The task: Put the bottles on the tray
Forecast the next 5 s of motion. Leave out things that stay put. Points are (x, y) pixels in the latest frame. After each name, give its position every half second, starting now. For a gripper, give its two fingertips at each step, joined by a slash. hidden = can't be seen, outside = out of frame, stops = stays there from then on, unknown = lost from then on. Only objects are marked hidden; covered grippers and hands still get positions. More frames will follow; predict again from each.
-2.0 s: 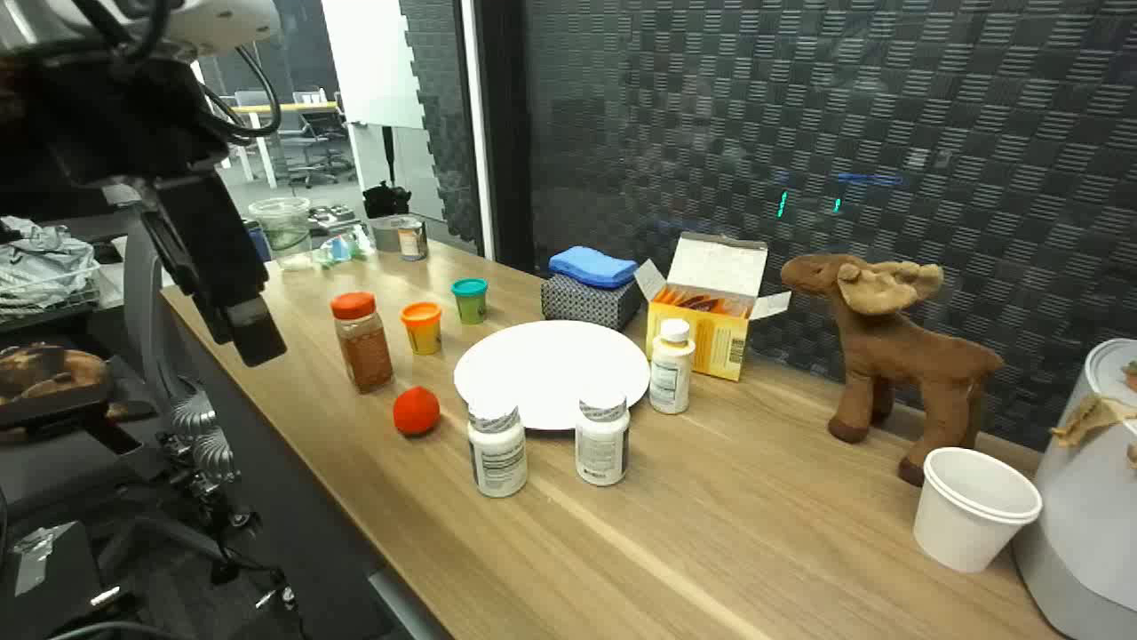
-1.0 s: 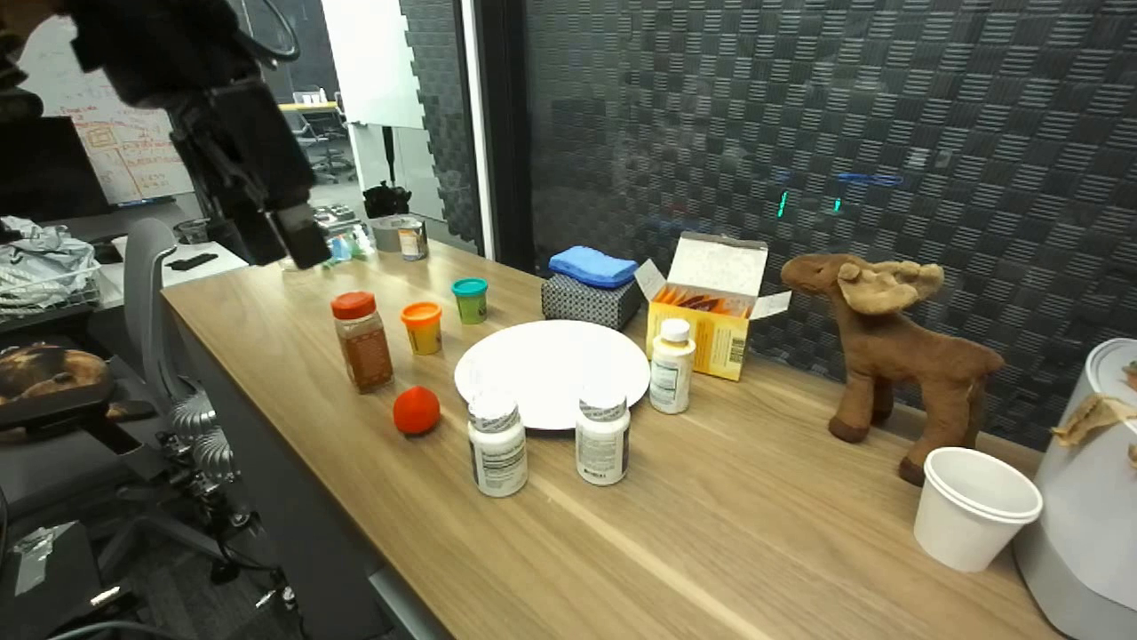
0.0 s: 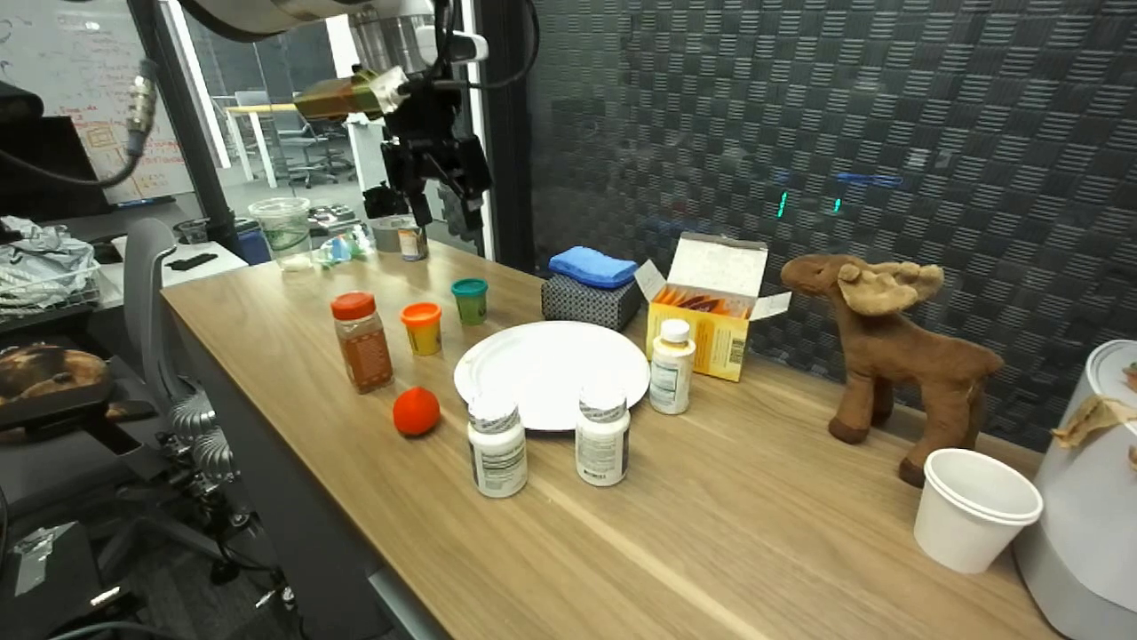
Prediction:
green tub with teal lid: (471, 300) (471, 300) (471, 300) (471, 300) (471, 300) (465, 297) (476, 283) (521, 287) (538, 315) (546, 336) (551, 338)
gripper: (475, 227)/(427, 224) (473, 243)/(428, 238) (492, 266)/(448, 261) (485, 283)/(441, 277) (482, 296)/(437, 290) (477, 303)/(447, 298) (483, 293)/(461, 290) (535, 289)/(513, 282) (549, 332)/(528, 318) (551, 353)/(531, 337) (567, 342)/(535, 317)

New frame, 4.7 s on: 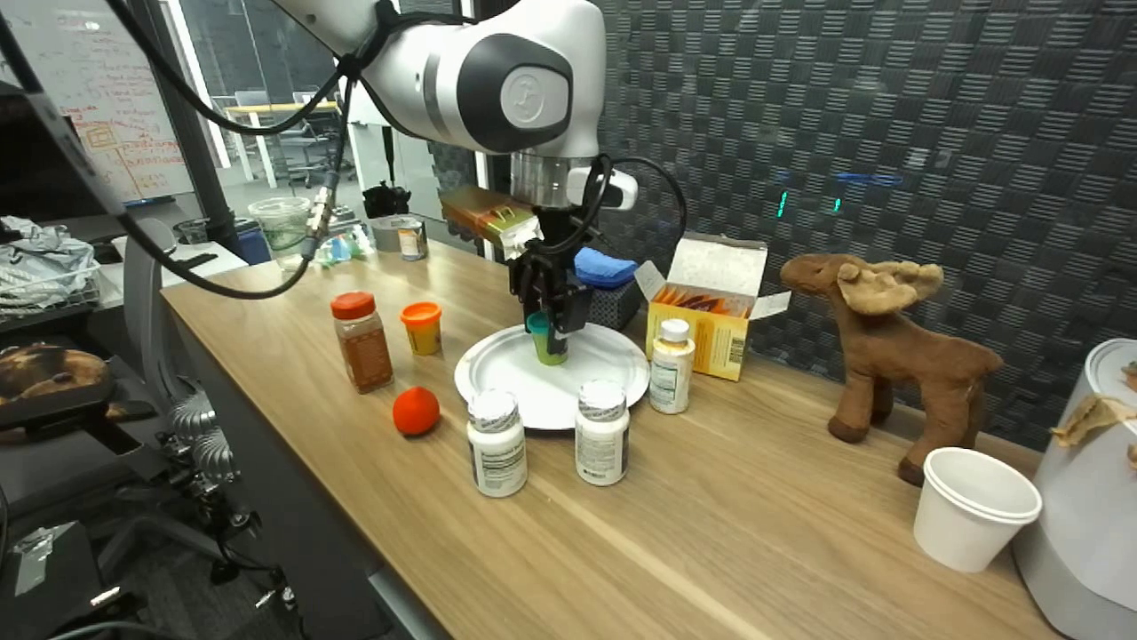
yellow tub with orange lid: (423, 327) (423, 327) (423, 327) (423, 327) (423, 327) (422, 327) (421, 327) (453, 324) (498, 320) (542, 316) (564, 323)
gripper: (555, 353)/(534, 336) (570, 322)/(532, 293) (512, 276)/(478, 253) (456, 279)/(423, 265) (437, 311)/(405, 296) (433, 321)/(401, 306) (427, 325)/(409, 316) (443, 306)/(426, 297) (504, 278)/(489, 266) (546, 309)/(531, 294) (577, 331)/(561, 314)

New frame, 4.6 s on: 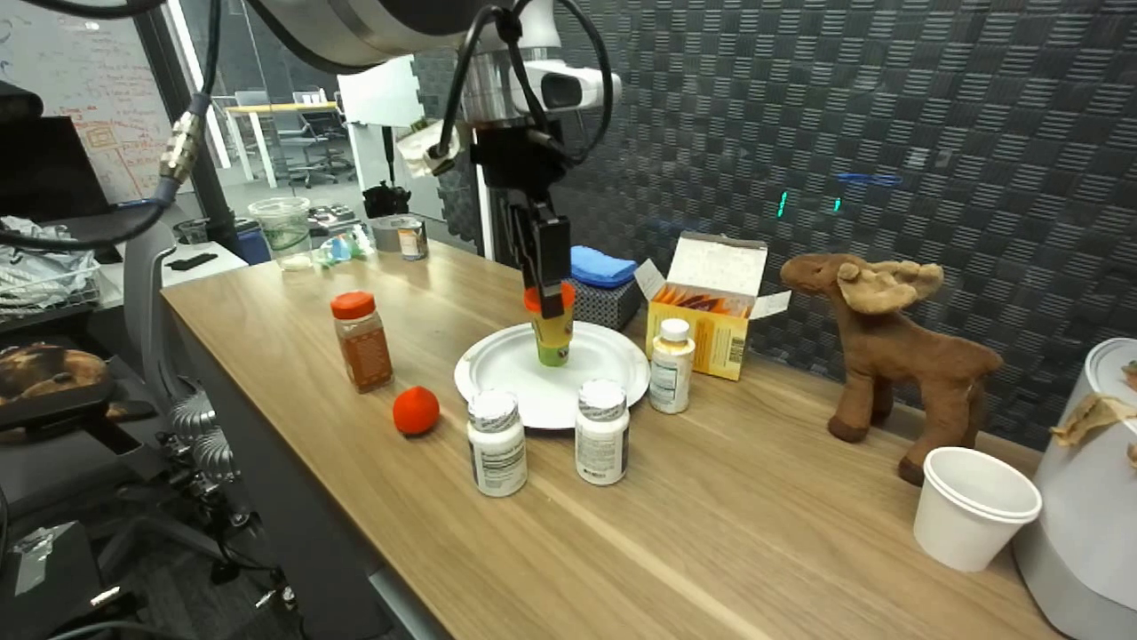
yellow tub with orange lid: (551, 315) (568, 325) (585, 335) (599, 344) stops
gripper: (554, 316)/(538, 300) (582, 334)/(565, 317) (601, 345)/(585, 327) (604, 345)/(588, 327) (607, 352)/(590, 334) (617, 349)/(591, 322) (590, 293)/(561, 267) (454, 249)/(429, 235) (381, 277)/(358, 265) (368, 297)/(346, 283) (363, 306)/(337, 286)

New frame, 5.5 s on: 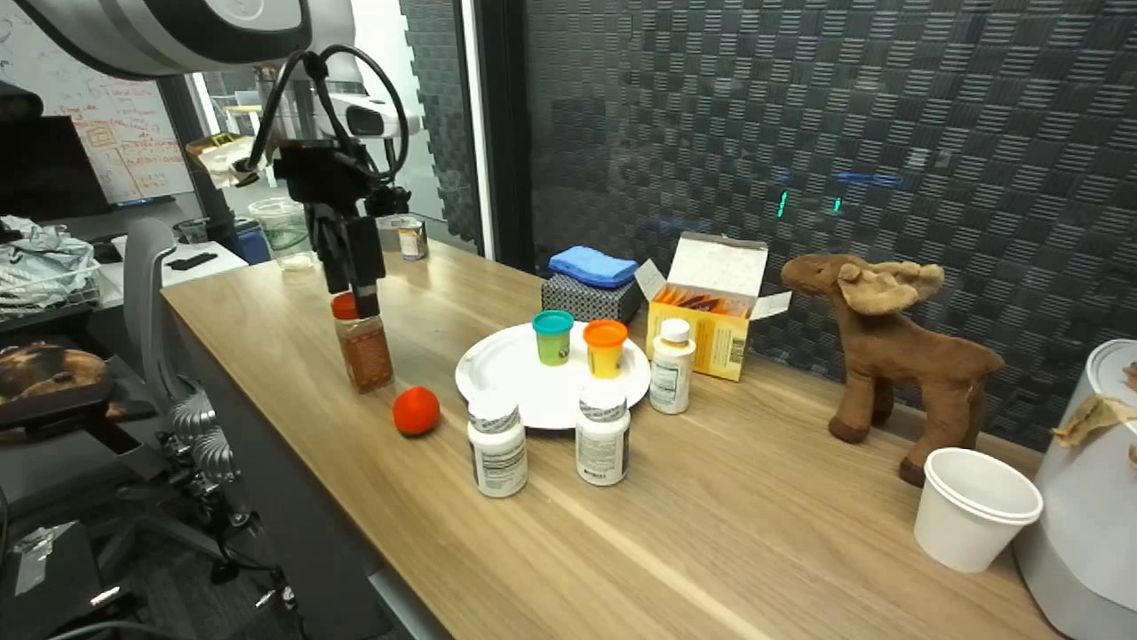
spice jar with red lid: (362, 341) (362, 341) (362, 340) (404, 273) (467, 260) (480, 280) (493, 301) (502, 316) stops
gripper: (369, 314)/(341, 293) (366, 328)/(345, 312) (364, 323)/(349, 311) (404, 258)/(388, 247) (469, 246)/(453, 234) (484, 287)/(468, 274) (498, 303)/(481, 290) (508, 302)/(490, 290) (512, 309)/(493, 297) (517, 305)/(486, 287) (504, 260)/(467, 242)

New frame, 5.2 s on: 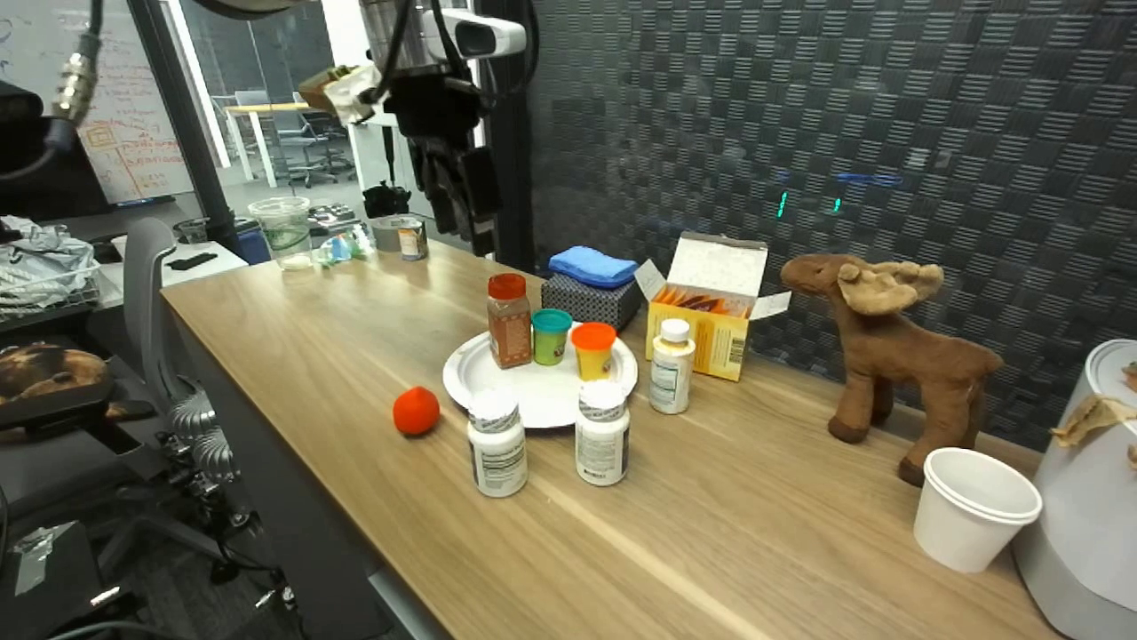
red toy fruit: (416, 411) (416, 411) (416, 411) (416, 411) (416, 411) (417, 409) (444, 384) (471, 358) (500, 337) (536, 344) (547, 359)
gripper: (486, 253)/(450, 233) (426, 322)/(403, 289) (413, 364)/(393, 325) (410, 383)/(396, 343) (413, 397)/(404, 357) (412, 422)/(405, 379) (413, 429)/(410, 404) (420, 404)/(417, 380) (505, 354)/(497, 331) (540, 363)/(527, 341) (549, 376)/(535, 354)

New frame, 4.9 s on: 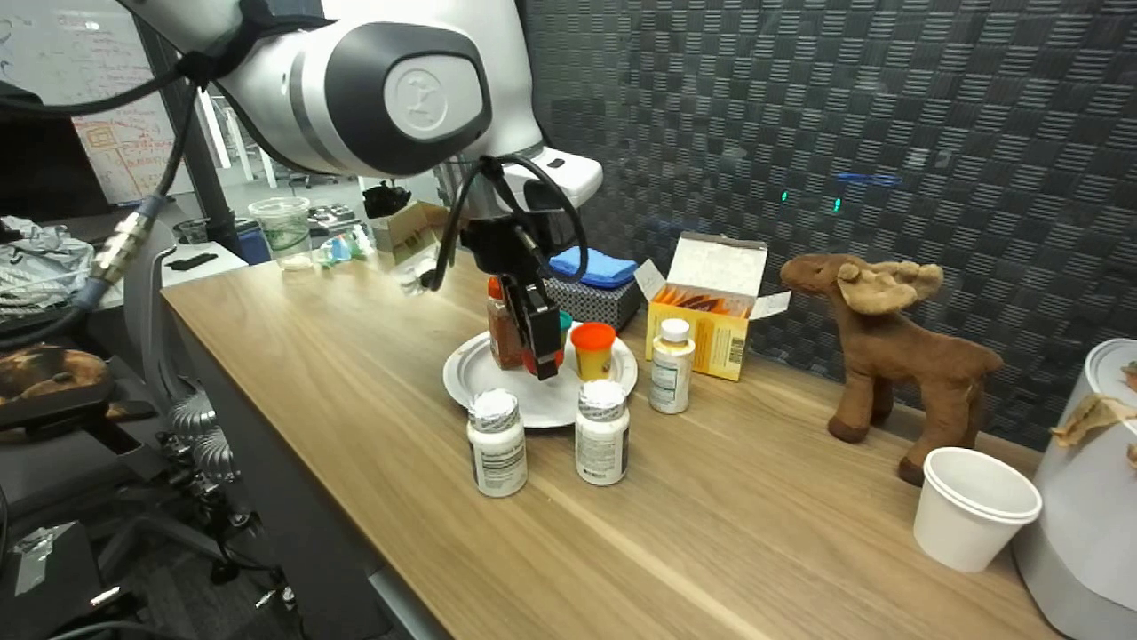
red toy fruit: (544, 357) (567, 368) (575, 374) (567, 374) stops
slim white pill bottle: (672, 366) (672, 366) (672, 366) (672, 366) (672, 366) (672, 366) (672, 366) (672, 366) (654, 358) (589, 328) (524, 298)
gripper: (547, 375)/(532, 353) (574, 384)/(555, 359) (587, 366)/(556, 329) (633, 333)/(597, 292) (651, 306)/(611, 264) (675, 309)/(632, 270) (692, 335)/(649, 297) (682, 350)/(654, 324) (680, 350)/(666, 337) (655, 316)/(642, 306) (532, 262)/(524, 255)

